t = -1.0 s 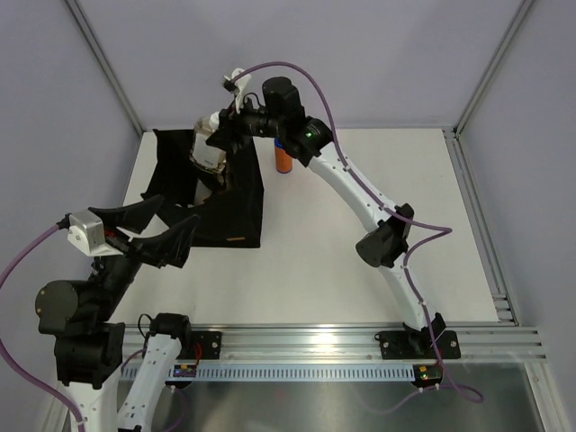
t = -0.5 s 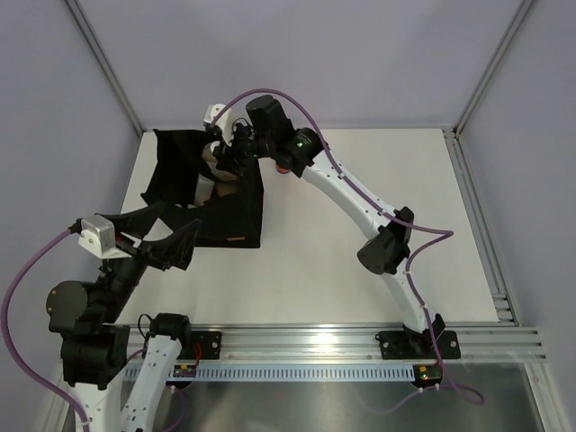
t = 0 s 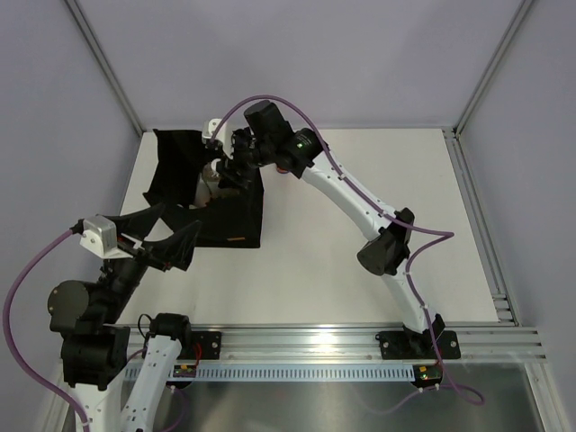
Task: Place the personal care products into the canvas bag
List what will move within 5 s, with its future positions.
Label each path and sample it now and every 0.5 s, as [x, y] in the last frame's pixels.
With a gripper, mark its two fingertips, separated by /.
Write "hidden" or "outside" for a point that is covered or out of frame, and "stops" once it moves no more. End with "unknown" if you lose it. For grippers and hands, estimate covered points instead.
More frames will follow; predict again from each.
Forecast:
amber bottle with white cap: [217, 178] [220, 183] [227, 182] [229, 182] hidden [229, 182] stops
orange and blue pump bottle: [283, 152] hidden [283, 152] [283, 152] [283, 152] hidden [283, 152] [284, 152] [280, 158] [236, 126] hidden
robot's left gripper: [164, 204]/[198, 219] [164, 204]/[198, 220] [166, 205]/[200, 219] [187, 181]/[215, 192] [283, 142]/[318, 147] [278, 155]/[308, 158] [268, 151]/[296, 150] [274, 142]/[291, 142] [282, 152]/[299, 155] [228, 90]/[250, 92] [180, 126]/[203, 131]
robot's right gripper: [219, 186]/[221, 166] [214, 194]/[220, 178] [211, 188]/[221, 162] [257, 136]/[266, 108] [354, 176]/[373, 172] [375, 182]/[394, 175] [375, 183]/[394, 175] [375, 183]/[393, 175] [375, 183]/[394, 175] [377, 184]/[396, 175] [383, 183]/[402, 176]

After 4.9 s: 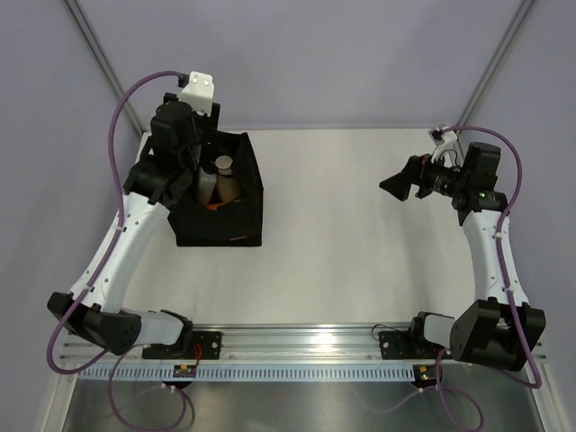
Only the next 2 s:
robot's left gripper: [181, 116]/[206, 121] [187, 149]/[209, 157] [185, 135]/[221, 143] [207, 157]/[238, 176] [208, 216]/[235, 237]
robot's right gripper: [381, 184]/[401, 176] [386, 183]/[406, 175] [387, 182]/[407, 176] [402, 181]/[427, 175] [417, 185]/[450, 181]

